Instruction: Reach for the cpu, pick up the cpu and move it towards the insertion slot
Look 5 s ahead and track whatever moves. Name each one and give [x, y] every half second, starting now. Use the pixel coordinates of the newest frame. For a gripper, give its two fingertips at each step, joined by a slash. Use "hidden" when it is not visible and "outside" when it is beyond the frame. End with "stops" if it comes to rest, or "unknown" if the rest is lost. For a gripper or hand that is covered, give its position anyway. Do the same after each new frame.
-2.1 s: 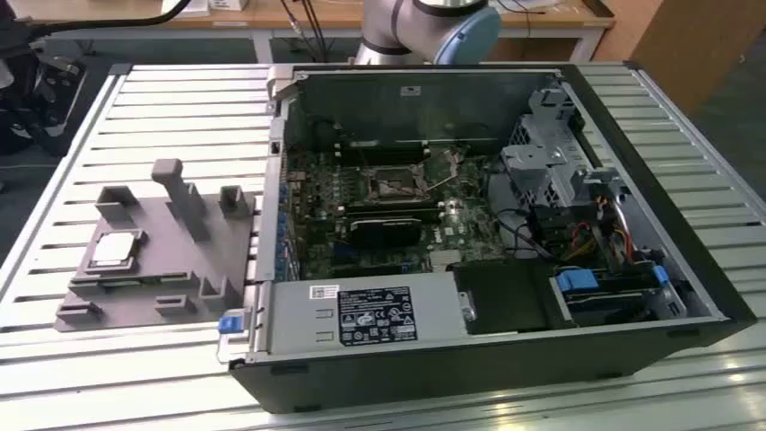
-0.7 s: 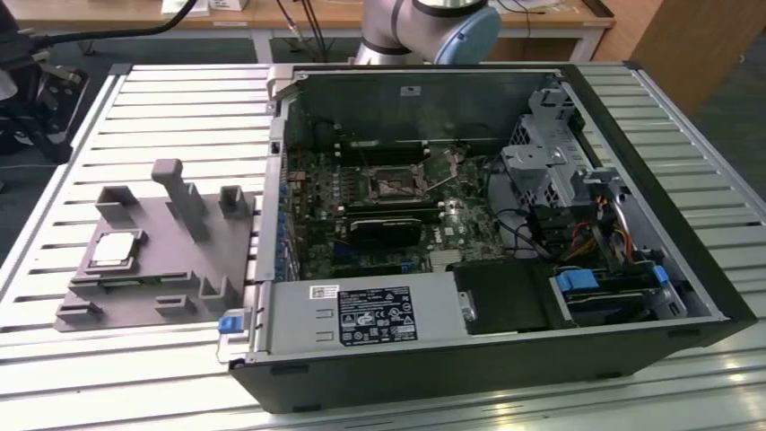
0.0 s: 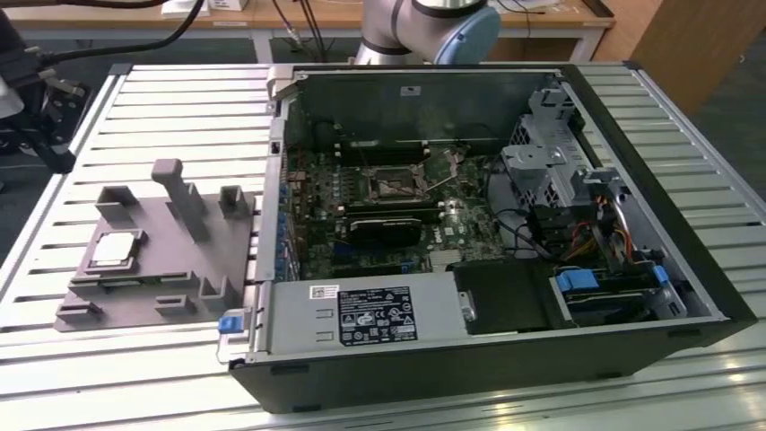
gripper: [72, 172]/[71, 172] [73, 178]/[72, 178] [73, 184]/[72, 184] [79, 190]/[69, 190] [91, 195]/[62, 197] [102, 202]/[55, 204] [109, 207]/[53, 210] [113, 212]/[58, 215] [115, 218]/[61, 221] [118, 222]/[64, 225] [123, 225]/[64, 228]

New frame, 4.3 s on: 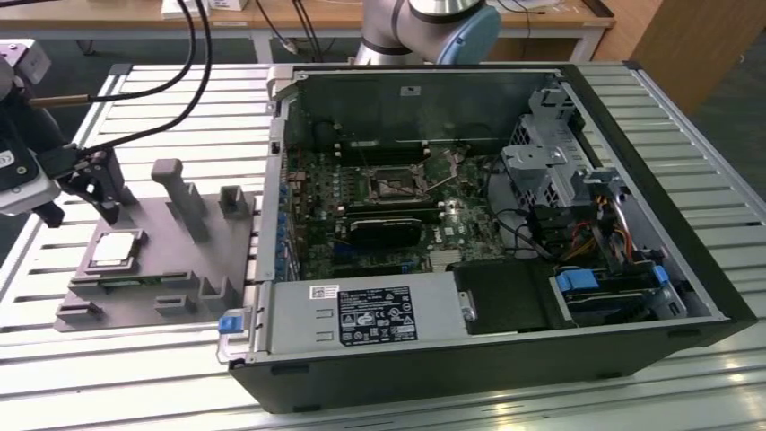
gripper: [117, 220]/[63, 224] [120, 224]/[64, 227] [125, 227]/[66, 231] [127, 231]/[69, 235] [129, 235]/[72, 238] [132, 238]/[76, 241] [135, 241]/[80, 244] [136, 242]/[82, 245] stops

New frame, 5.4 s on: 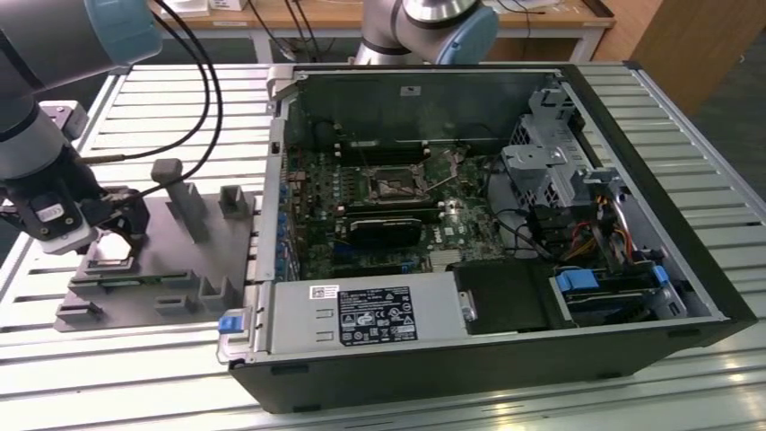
silver square CPU: [114, 248] [114, 248] [113, 247] [111, 245] [109, 243] [108, 241] [106, 238] [103, 236] [100, 233] [98, 231] [96, 229]
gripper: [140, 245]/[88, 248] [141, 246]/[90, 249] [139, 248]/[95, 250] [136, 249]/[100, 251] [136, 248]/[99, 249] [132, 243]/[94, 244] [128, 239]/[90, 240] [126, 236]/[87, 237] [124, 233]/[85, 234] stops

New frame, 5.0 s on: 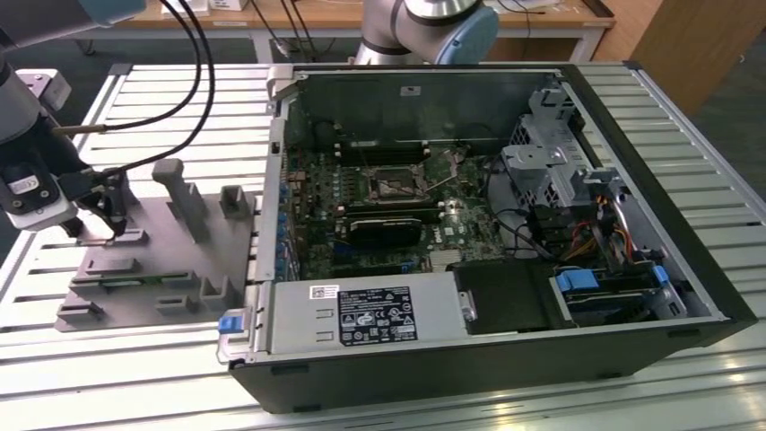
silver square CPU: [96, 229] [95, 228] [93, 226] [92, 225] [90, 223] [89, 221] [87, 220] [86, 218] [84, 215] [81, 212] [79, 209]
gripper: [122, 230]/[82, 231] [121, 229]/[81, 231] [120, 228]/[80, 230] [119, 227]/[79, 228] [118, 225]/[77, 227] [117, 224]/[76, 225] [115, 222]/[74, 224] [114, 221]/[73, 222] [113, 219]/[71, 220] [110, 216]/[68, 218] [107, 213]/[65, 214]

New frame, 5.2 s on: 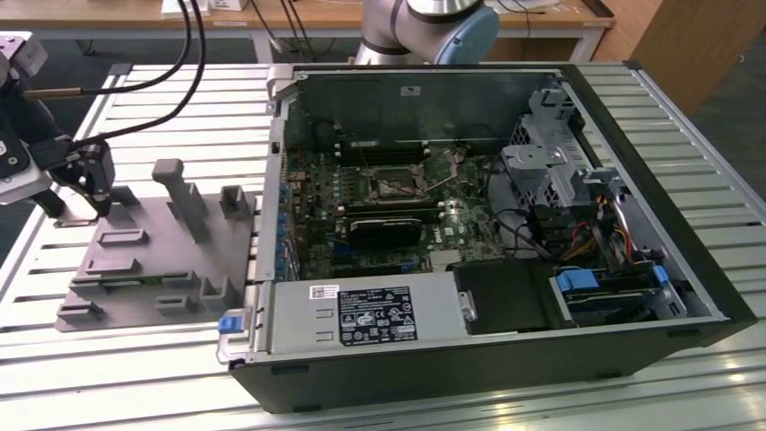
silver square CPU: [78, 208] [74, 203] [70, 198] [66, 193] [59, 187] [48, 177] [38, 168] [28, 157] [18, 146] [9, 133] [8, 125]
gripper: [106, 211]/[64, 213] [103, 207]/[60, 208] [100, 203]/[56, 205] [96, 199]/[51, 200] [90, 192]/[44, 192] [83, 183]/[36, 184] [74, 172]/[25, 172] [66, 161]/[15, 162] [57, 150]/[4, 151] [46, 138]/outside [43, 130]/outside

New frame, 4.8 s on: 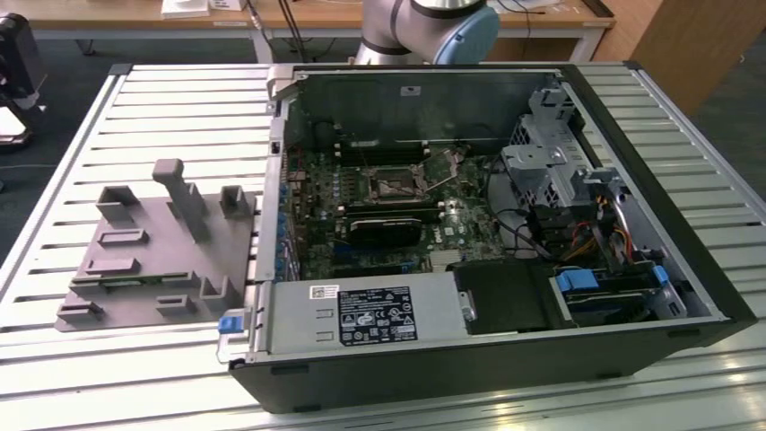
silver square CPU: [4, 126] [16, 124] [28, 123] [39, 122] [51, 121] [61, 121] [69, 120] [79, 119] [91, 119] [103, 118] [116, 117]
gripper: [41, 131]/outside [53, 130]/outside [72, 130]/[17, 130] [86, 130]/[32, 130] [98, 129]/[44, 130] [106, 129]/[52, 129] [112, 129]/[59, 129] [120, 129]/[67, 129] [132, 129]/[79, 129] [145, 129]/[92, 129] [157, 129]/[105, 129]

